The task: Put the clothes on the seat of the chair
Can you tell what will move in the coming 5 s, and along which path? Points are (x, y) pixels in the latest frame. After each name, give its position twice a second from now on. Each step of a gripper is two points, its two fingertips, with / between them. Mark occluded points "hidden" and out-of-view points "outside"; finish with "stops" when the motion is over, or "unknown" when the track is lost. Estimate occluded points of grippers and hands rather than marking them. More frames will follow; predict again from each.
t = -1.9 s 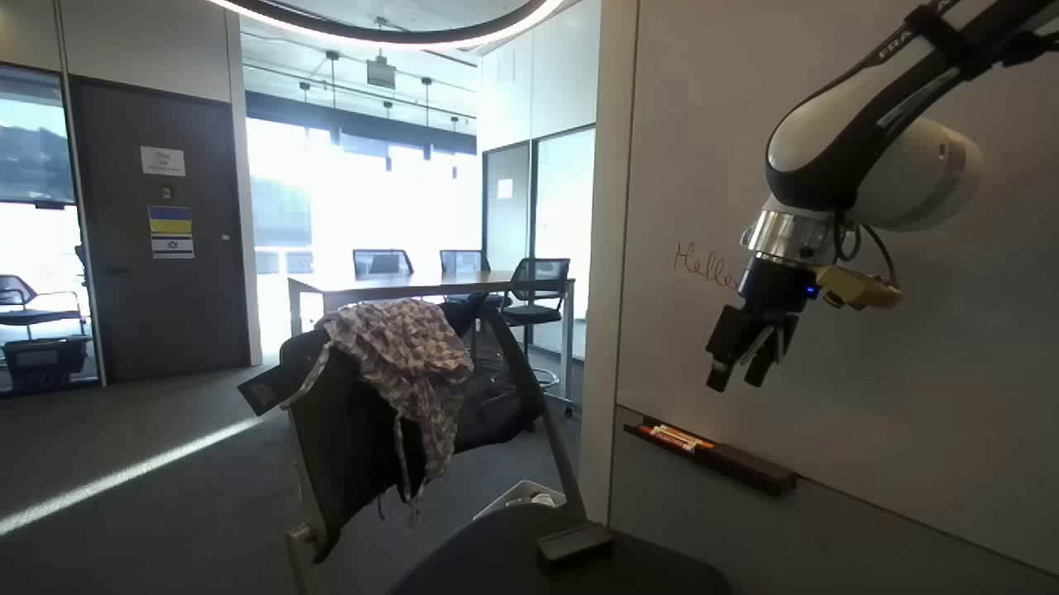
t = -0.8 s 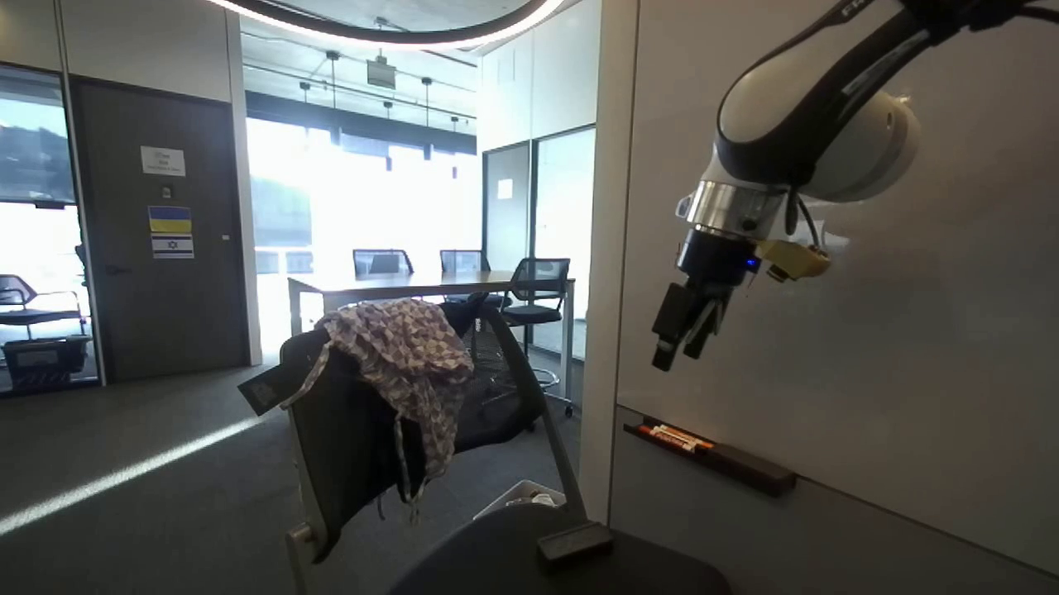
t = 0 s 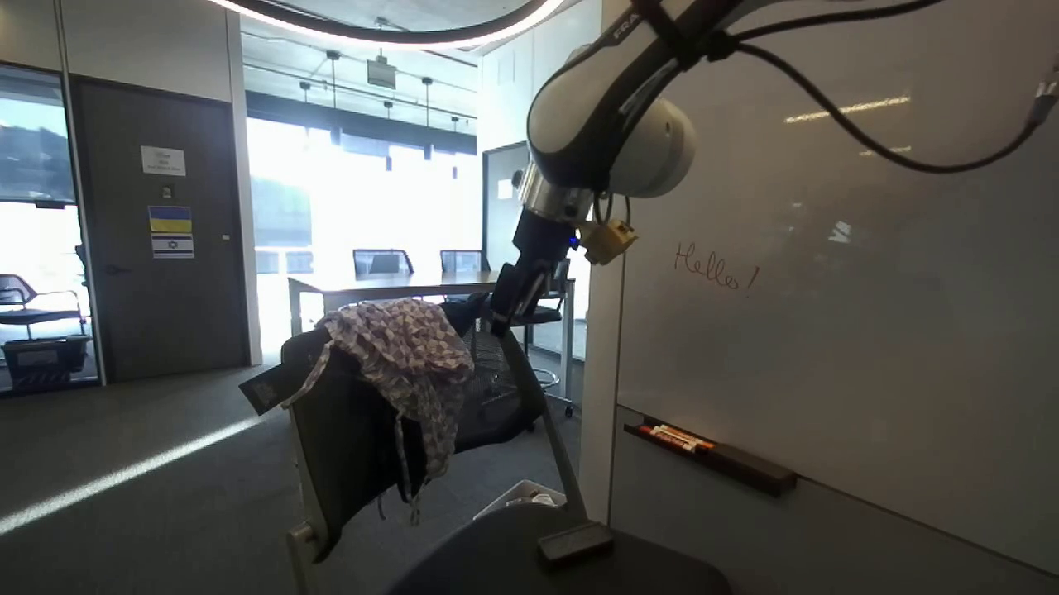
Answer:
purple checkered garment: (402, 365) (402, 365) (402, 365) (402, 365) (405, 363) (413, 355) (420, 336) (407, 364) (400, 377) stops
gripper: (526, 315)/(500, 335) (476, 317)/(452, 341) (462, 343)/(440, 370) (458, 344)/(448, 364) (477, 354)/(476, 356) (474, 327)/(474, 328) (473, 225)/(471, 226) (521, 126)/(520, 126) (534, 164)/(512, 170) (515, 238)/(485, 255) (484, 274)/(462, 297)

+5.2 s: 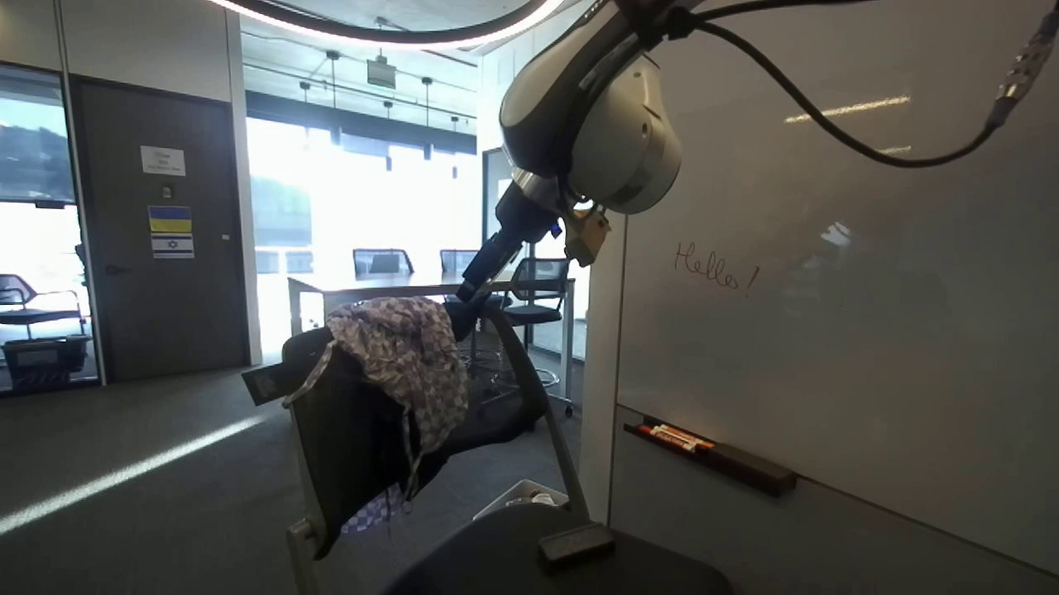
purple checkered garment: (400, 377) (400, 377) (400, 377) (400, 377) (397, 375) (395, 367) (408, 319) (440, 261) (482, 208) (527, 329) (537, 441)
black garment: (381, 397) (381, 397) (381, 397) (380, 397) (379, 398) (380, 396) (406, 362) (452, 313) (503, 264) (561, 384) (579, 486)
black whiteboard eraser: (576, 547) (576, 547) (576, 547) (574, 545) (572, 544) (574, 544) (577, 547) (582, 551) (587, 555) (592, 558) (595, 562)
gripper: (486, 274)/(463, 298) (447, 278)/(418, 297) (427, 306)/(406, 332) (414, 321)/(398, 350) (401, 336)/(394, 350) (401, 331)/(401, 332) (414, 272)/(414, 273) (459, 188)/(459, 188) (511, 136)/(511, 136) (572, 225)/(572, 225) (504, 350)/(504, 350)

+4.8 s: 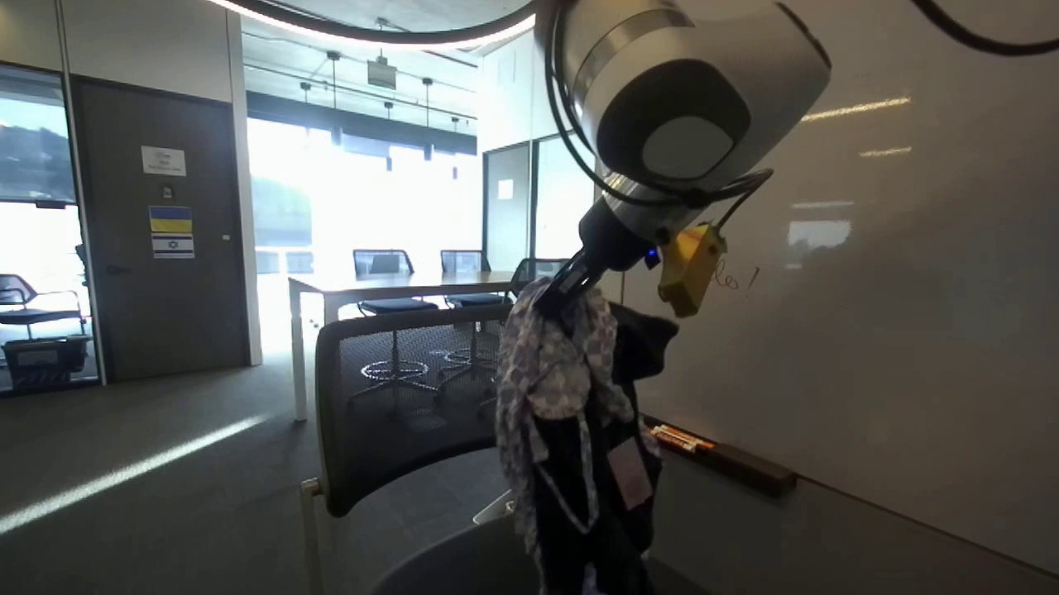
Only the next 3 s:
purple checkered garment: (554, 402) (511, 500) (508, 537) (475, 500) (458, 549) (458, 562) (458, 562)
black garment: (596, 456) (553, 532) (541, 562) (507, 540) (489, 573) (488, 582) (488, 582)
gripper: (546, 305)/(546, 305) (494, 432)/(494, 432) (541, 487)/(541, 487) (490, 428)/(490, 428) (470, 388)/(463, 388) (521, 366)/(502, 371) (565, 326)/(539, 334)

